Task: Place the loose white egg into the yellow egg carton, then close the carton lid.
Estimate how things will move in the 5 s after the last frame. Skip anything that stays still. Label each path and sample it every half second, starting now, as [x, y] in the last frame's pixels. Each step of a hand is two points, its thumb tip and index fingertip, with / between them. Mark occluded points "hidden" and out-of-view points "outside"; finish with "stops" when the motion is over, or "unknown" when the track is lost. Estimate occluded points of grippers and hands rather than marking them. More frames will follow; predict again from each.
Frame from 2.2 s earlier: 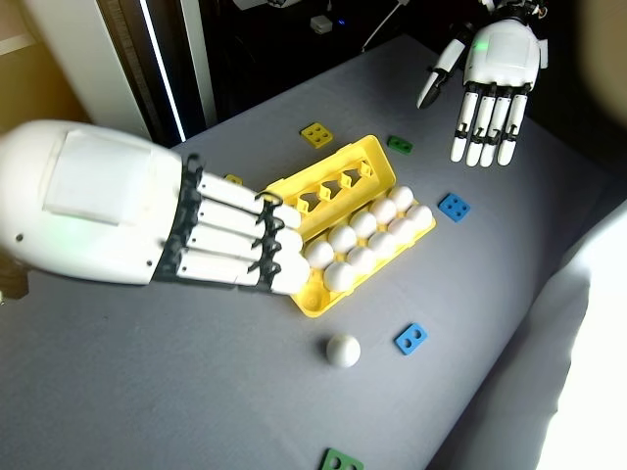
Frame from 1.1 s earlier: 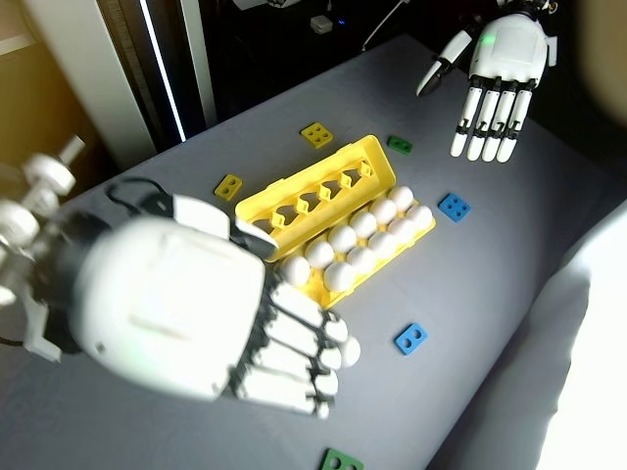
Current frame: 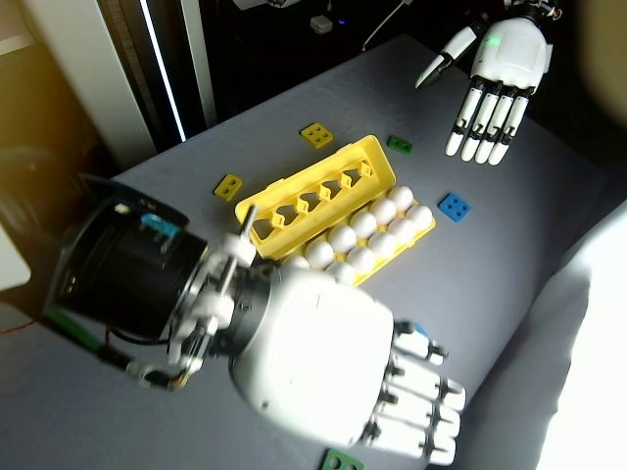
left robot hand: [331, 299]/[442, 357] [334, 313]/[426, 361] [336, 327]/[410, 364] [337, 337]/[395, 366] [334, 334]/[390, 359] [334, 334]/[387, 356] [332, 333]/[382, 353] [333, 336]/[380, 357] [334, 339]/[377, 360] [331, 339]/[374, 361] [329, 340]/[370, 362]
right robot hand: [416, 87]/[450, 154] [404, 77]/[427, 146] [393, 68]/[405, 138] [383, 60]/[386, 131] [380, 62]/[383, 132] [377, 62]/[377, 131] stops

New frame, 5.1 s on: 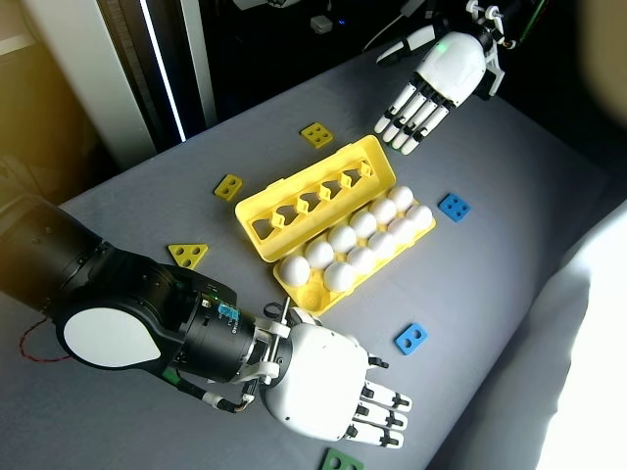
white egg: [343, 351] [343, 351] hidden hidden hidden [354, 333] [340, 313] [327, 299] [321, 297] [316, 296] [315, 295]
left robot hand: [328, 340]/[369, 362] [327, 339]/[368, 361] [329, 339]/[363, 360] [330, 340]/[359, 359] [332, 337]/[362, 359] [339, 323]/[371, 350] [327, 296]/[360, 323] [314, 282]/[347, 308] [310, 280]/[341, 306] [305, 278]/[335, 305] [304, 278]/[335, 305]

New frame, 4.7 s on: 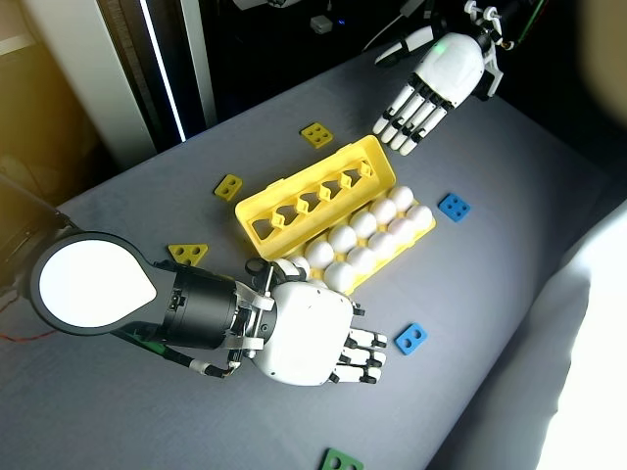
yellow egg carton: [335, 226] [335, 226] [335, 226] [335, 226] [335, 226] [335, 226] [335, 226] [335, 226] [335, 226] [338, 225] [350, 239]
left robot hand: [304, 278]/[334, 305] [305, 277]/[336, 305] [312, 268]/[342, 305] [309, 251]/[373, 289] [305, 234]/[405, 273] [260, 211]/[354, 236] [181, 213]/[294, 285] [185, 209]/[297, 276] [186, 207]/[298, 273] stops
right robot hand: [375, 64]/[375, 132] [375, 64]/[375, 132] [375, 64]/[375, 132] [372, 63]/[372, 132] [369, 63]/[368, 131] [368, 70]/[370, 136] [359, 70]/[359, 137] [352, 73]/[353, 139] [344, 74]/[344, 140] [346, 76]/[347, 143] [356, 82]/[360, 151]

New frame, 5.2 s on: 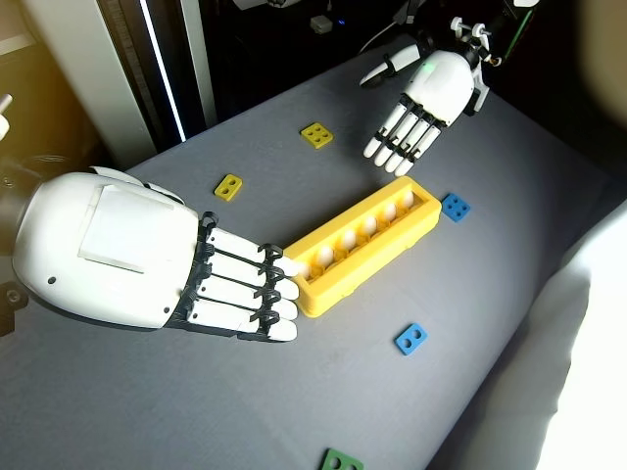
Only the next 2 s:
left robot hand: [186, 208]/[298, 268] [190, 210]/[297, 254] [216, 169]/[312, 193] [246, 117]/[330, 119] [265, 86]/[341, 74]
right robot hand: [361, 84]/[366, 155] [373, 70]/[379, 139] [380, 64]/[387, 132] [387, 60]/[394, 127] [391, 58]/[399, 123]

